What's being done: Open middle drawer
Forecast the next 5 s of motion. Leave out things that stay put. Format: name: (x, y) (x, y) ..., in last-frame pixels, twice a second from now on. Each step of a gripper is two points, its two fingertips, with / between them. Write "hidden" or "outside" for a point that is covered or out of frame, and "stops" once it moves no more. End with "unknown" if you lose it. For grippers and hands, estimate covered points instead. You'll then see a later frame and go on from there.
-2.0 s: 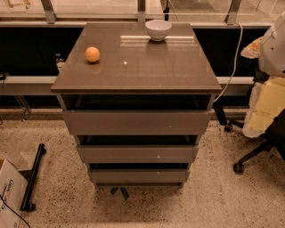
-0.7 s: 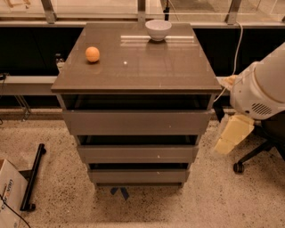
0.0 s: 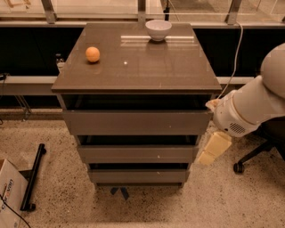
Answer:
robot gripper: (199, 164)/(206, 104) (192, 171)/(201, 114) (184, 178)/(195, 124) (177, 183)/(190, 132) (172, 183)/(187, 136) (171, 180)/(187, 139) (170, 178)/(186, 145) (168, 177)/(185, 145) (163, 175)/(181, 143) (160, 171)/(178, 142) (158, 166)/(175, 141)

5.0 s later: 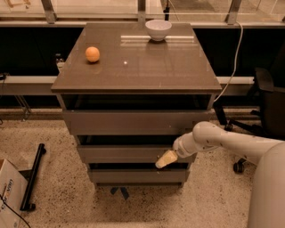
gray drawer: (138, 150) (138, 150) (138, 150) (137, 152) (137, 154) (137, 154) (137, 154) (137, 154) (137, 155) (137, 157) (137, 158)
robot gripper: (158, 166)/(175, 141) (159, 164)/(176, 141) (161, 163)/(178, 141) (165, 158)/(177, 143) (168, 157)/(175, 146) (165, 159)/(175, 145) (159, 167)/(175, 143) (161, 169)/(176, 145) (163, 167)/(175, 147) (165, 165)/(174, 151) (163, 167)/(173, 152)

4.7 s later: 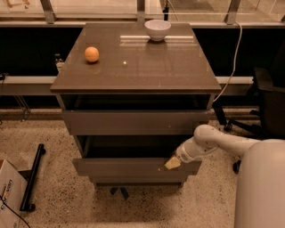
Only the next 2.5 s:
robot gripper: (165, 166)/(174, 152) (162, 167)/(173, 152) (161, 174)/(174, 147) (163, 184)/(174, 154) (165, 184)/(173, 160) (166, 181)/(172, 163)

